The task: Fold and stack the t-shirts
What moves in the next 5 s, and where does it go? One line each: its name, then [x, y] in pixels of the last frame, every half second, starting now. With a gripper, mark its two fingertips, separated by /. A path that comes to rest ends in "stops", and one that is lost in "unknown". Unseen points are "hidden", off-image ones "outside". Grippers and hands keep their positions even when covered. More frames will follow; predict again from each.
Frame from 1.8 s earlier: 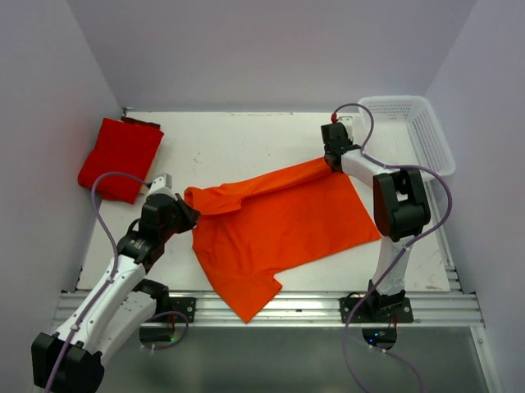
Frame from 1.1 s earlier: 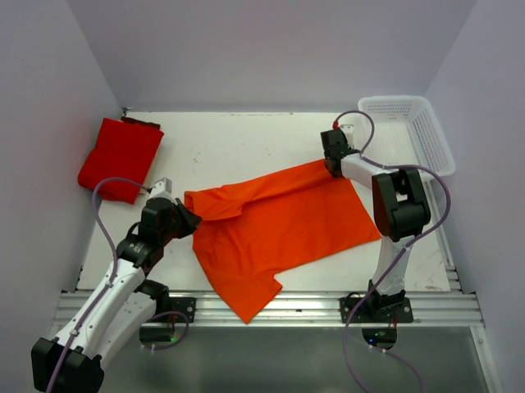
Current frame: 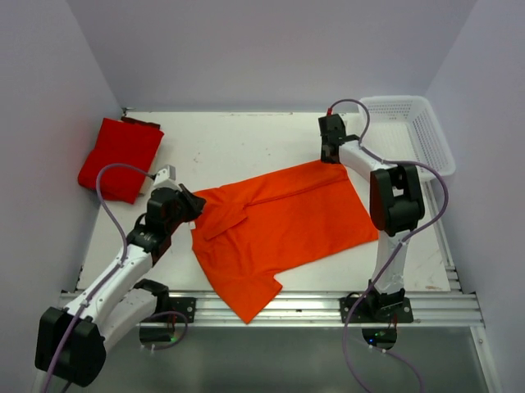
orange t-shirt: [275, 229] [275, 229] [268, 224] [263, 215] [262, 208] stops
robot's left gripper: [204, 200]/[204, 200] [205, 206]/[205, 206] [200, 202]/[200, 202] [202, 177]/[202, 177] [204, 170]/[204, 170] [196, 195]/[215, 191] [193, 239]/[214, 241] [184, 272]/[204, 274] [190, 273]/[210, 275] [196, 272]/[204, 273] [201, 268]/[203, 268]
robot's right gripper: [333, 159]/[333, 159] [332, 171]/[332, 171] [332, 174]/[332, 174] [332, 177]/[332, 177] [334, 174]/[334, 174] [300, 185]/[320, 183] [307, 198]/[329, 196] [308, 205]/[331, 203] [311, 205]/[334, 203] [314, 204]/[333, 203] [321, 210]/[345, 210]

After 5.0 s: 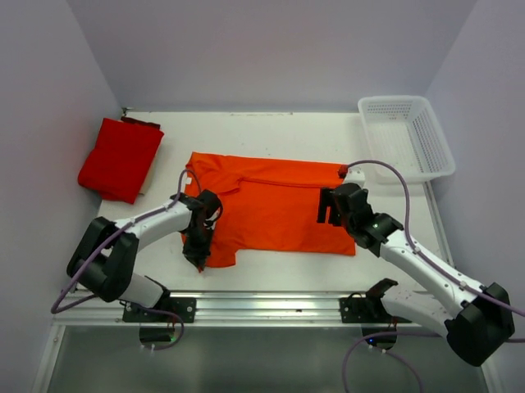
orange t-shirt: [263, 208] [265, 206] [266, 206] [266, 205] [266, 205] [270, 197] [268, 190] [266, 186] [265, 184] stops
robot's left gripper: [201, 268]/[203, 268] [203, 259]/[205, 259] [205, 258]/[207, 258] [205, 258]/[207, 258] [206, 256]/[207, 256] [207, 224]/[207, 224] [196, 197]/[196, 197] [201, 186]/[202, 186] [202, 176]/[202, 176] [200, 176]/[209, 176] [180, 149]/[208, 146]
robot's right gripper: [321, 210]/[345, 210] [347, 231]/[370, 243] [347, 247]/[363, 260] [346, 247]/[346, 247] [348, 246]/[348, 246] [353, 218]/[353, 218] [357, 205]/[357, 205] [350, 193]/[350, 193] [348, 187]/[348, 187] [348, 186]/[348, 186] [332, 165]/[358, 173]

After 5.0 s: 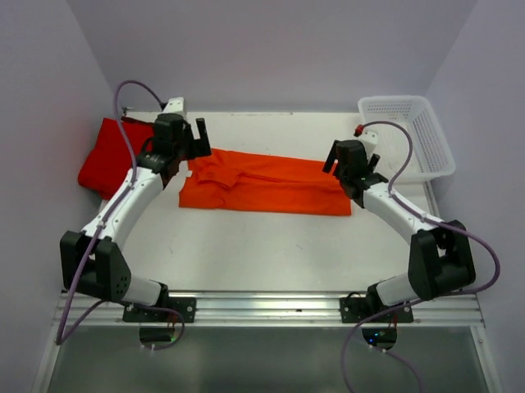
orange t-shirt: [265, 182] [265, 182] [265, 182] [266, 191] [268, 206] [268, 215] [267, 219] [266, 223] stops
robot's left gripper: [180, 149]/[208, 145] [212, 201]/[212, 201] [212, 200]/[212, 200] [209, 190]/[209, 190] [208, 171]/[208, 171] [228, 161]/[228, 161] [236, 152]/[236, 152] [230, 183]/[230, 183] [238, 202]/[239, 201] stops
robot's right gripper: [333, 164]/[357, 172] [335, 185]/[335, 185] [331, 199]/[331, 199] [316, 213]/[316, 213] [294, 255]/[294, 255] [261, 282]/[261, 282] [224, 253]/[233, 248] [242, 153]/[265, 148] [245, 164]/[260, 160] [249, 153]/[263, 149] [253, 158]/[258, 157]

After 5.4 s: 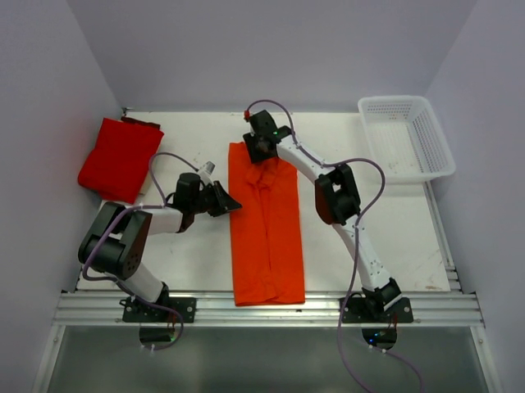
robot's left gripper: [240, 206]/[241, 206] [244, 185]/[245, 184] [244, 178]/[244, 178] [248, 177]/[248, 177] [260, 173]/[260, 173] [273, 178]/[273, 178] [279, 185]/[279, 185] [277, 190]/[277, 190] [275, 189]/[275, 189] [227, 166]/[239, 163] [224, 263]/[236, 261]
robot's right gripper: [254, 160]/[265, 157] [261, 158]/[273, 154] [273, 159]/[273, 159] [275, 159]/[275, 159] [275, 159]/[275, 159] [271, 160]/[292, 153] [264, 146]/[282, 142] [264, 160]/[264, 160] [291, 159]/[291, 159] [297, 178]/[308, 177] [291, 247]/[315, 245]

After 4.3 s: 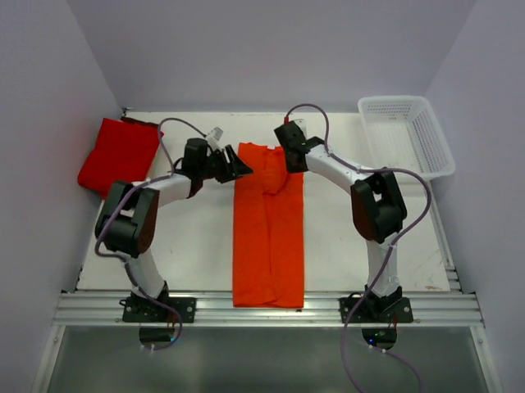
orange t-shirt: [269, 226] [269, 226] [269, 226] [269, 226] [269, 226] [269, 226] [269, 226] [269, 227] [269, 223] [269, 218] [269, 213]
robot's left gripper: [244, 175]/[253, 172] [219, 242]/[232, 239] [224, 279]/[237, 275] [219, 296]/[234, 288] [228, 312]/[243, 308] [231, 309]/[242, 306] [234, 308]/[246, 304] [239, 307]/[242, 306] [242, 306]/[242, 306] [241, 278]/[241, 278] [241, 273]/[241, 272]
robot's right gripper: [299, 168]/[300, 168] [285, 225]/[311, 220] [292, 259]/[308, 262] [291, 275]/[306, 283] [289, 290]/[308, 297] [288, 292]/[304, 298] [287, 298]/[303, 303] [292, 300]/[309, 304] [286, 299]/[297, 301] [292, 296]/[292, 296] [290, 284]/[290, 284]

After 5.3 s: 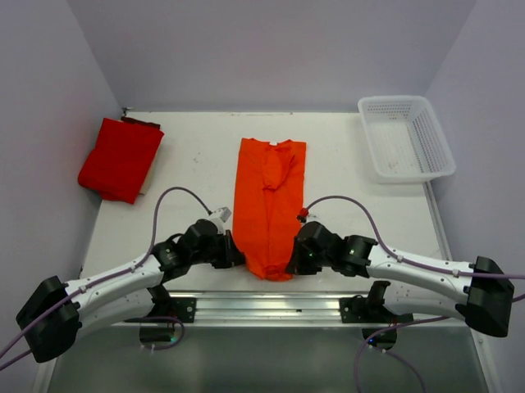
orange t-shirt: [269, 208] [270, 198] [270, 195] [270, 187] [271, 179] [271, 179] [271, 179] [271, 179] [271, 179] [271, 183] [271, 189]
robot's left gripper: [246, 260]/[246, 260] [242, 246]/[242, 246] [243, 234]/[243, 234] [244, 218]/[244, 218] [243, 190]/[253, 190] [218, 152]/[243, 149] [218, 215]/[241, 213] [233, 218]/[246, 214] [236, 219]/[247, 215] [241, 225]/[245, 222] [241, 236]/[241, 236]
robot's right gripper: [287, 270]/[287, 270] [295, 250]/[295, 250] [296, 236]/[296, 236] [293, 221]/[293, 221] [291, 191]/[299, 191] [295, 168]/[323, 171] [291, 204]/[317, 206] [289, 209]/[307, 214] [292, 217]/[306, 223] [295, 221]/[296, 221] [300, 227]/[301, 227]

